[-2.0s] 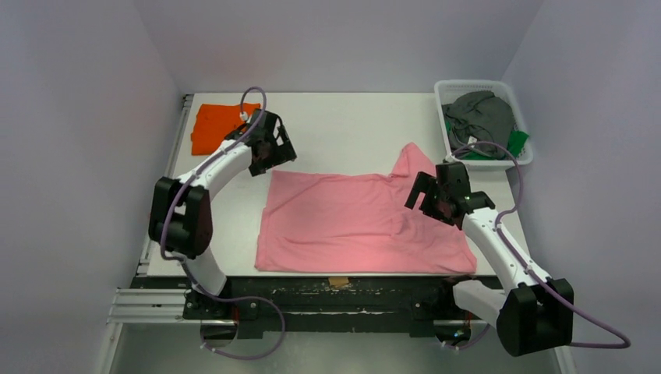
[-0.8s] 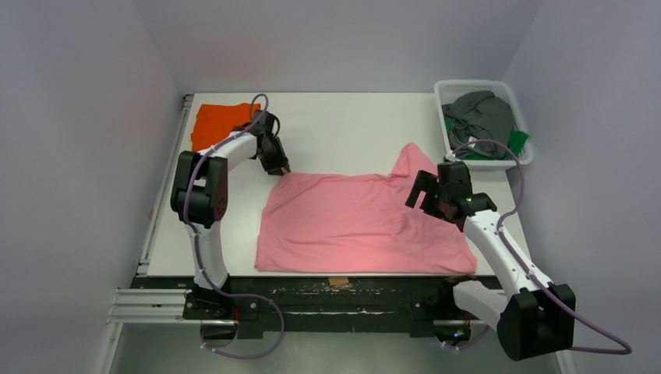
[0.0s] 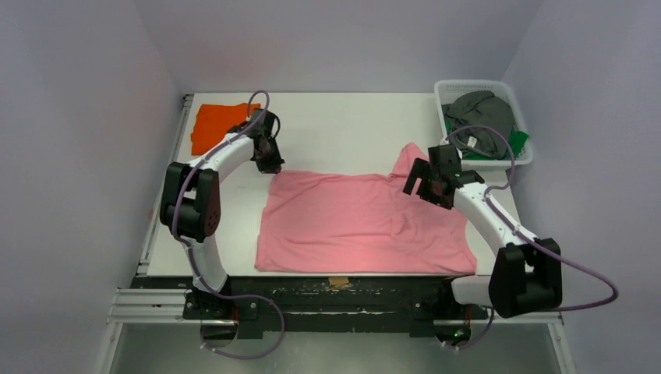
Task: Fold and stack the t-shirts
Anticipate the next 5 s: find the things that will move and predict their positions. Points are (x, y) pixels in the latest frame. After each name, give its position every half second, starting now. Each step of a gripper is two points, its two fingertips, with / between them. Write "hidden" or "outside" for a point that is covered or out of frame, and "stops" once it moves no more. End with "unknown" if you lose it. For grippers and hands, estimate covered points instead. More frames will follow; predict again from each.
pink t-shirt: (364, 220) (364, 220) (364, 220) (365, 221) (365, 229) (365, 235) (365, 238) (361, 234) (347, 211) (340, 186) (341, 183)
robot's left gripper: (279, 172)/(279, 172) (269, 173)/(269, 173) (267, 173)/(267, 173) (267, 173)/(267, 173) (264, 187)/(264, 187) (263, 206)/(263, 206) (244, 239)/(266, 230) (276, 226)/(301, 217) (279, 233)/(303, 222) (321, 238)/(346, 229) (339, 246)/(367, 242)
robot's right gripper: (408, 191)/(433, 201) (396, 143)/(415, 149) (400, 142)/(407, 144) (416, 148)/(416, 148) (437, 163)/(437, 163) (451, 204)/(451, 204) (441, 241)/(461, 252) (407, 226)/(428, 239) (382, 167)/(399, 178) (338, 115)/(352, 123) (321, 114)/(339, 121)

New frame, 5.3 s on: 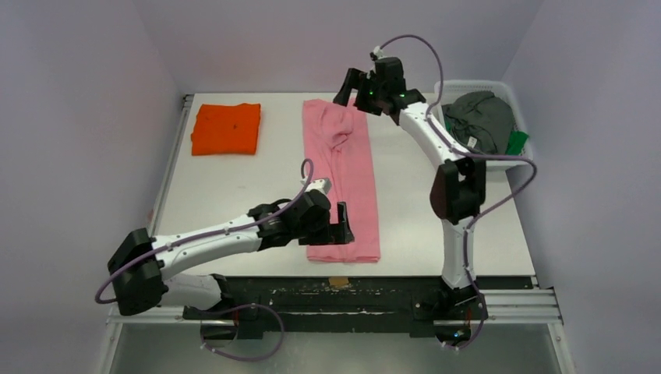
pink t-shirt: (342, 181) (342, 181) (341, 182) (339, 187) (335, 186) (334, 173) (334, 163) stops
robot's left gripper: (324, 238)/(352, 237) (299, 256)/(319, 255) (318, 257)/(318, 257) (310, 267)/(310, 267) (305, 266)/(305, 266) (309, 201)/(309, 201) (304, 169)/(304, 169) (304, 160)/(311, 158) (288, 183)/(311, 176) (297, 213)/(307, 209) (308, 209)/(308, 209)
robot's right gripper: (335, 100)/(357, 106) (377, 216)/(396, 222) (374, 256)/(386, 259) (370, 266)/(370, 266) (364, 273)/(364, 273) (355, 208)/(355, 208) (359, 168)/(359, 168) (358, 157)/(358, 158) (365, 170)/(376, 177) (362, 210)/(371, 214) (362, 210)/(366, 212)

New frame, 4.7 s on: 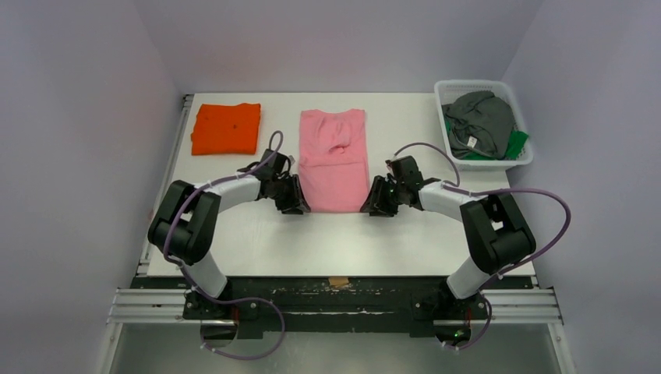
pink t-shirt: (334, 161) (334, 161) (337, 207) (336, 202) (338, 189) (338, 182) (338, 183) (338, 183) (328, 170) (293, 144) (261, 124)
robot's left gripper: (304, 212)/(309, 210) (308, 210)/(308, 210) (299, 259)/(299, 259) (305, 234)/(305, 234) (306, 169)/(306, 169) (308, 155)/(308, 155) (294, 162)/(317, 154) (302, 180)/(317, 175) (313, 167)/(313, 167) (274, 125)/(274, 125) (242, 102)/(242, 102)
robot's right gripper: (362, 211)/(368, 213) (365, 212)/(365, 212) (373, 265)/(373, 265) (373, 237)/(373, 237) (378, 174)/(378, 174) (374, 156)/(374, 156) (364, 149)/(383, 157) (381, 166)/(403, 174) (389, 168)/(412, 175) (399, 166)/(424, 174) (401, 166)/(426, 174)

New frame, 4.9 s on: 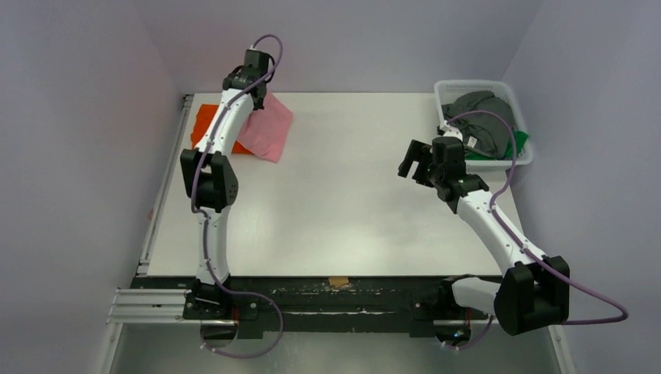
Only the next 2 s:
pink t-shirt: (264, 127) (248, 116) (235, 120) (228, 126) (226, 126)
robot's left gripper: (246, 106)/(246, 106) (232, 89)/(232, 89) (214, 104)/(214, 104) (183, 117)/(211, 111) (243, 155)/(272, 149)
robot's right gripper: (401, 166)/(426, 174) (401, 166)/(426, 174) (399, 171)/(424, 179) (400, 171)/(425, 179) (414, 183)/(440, 193)

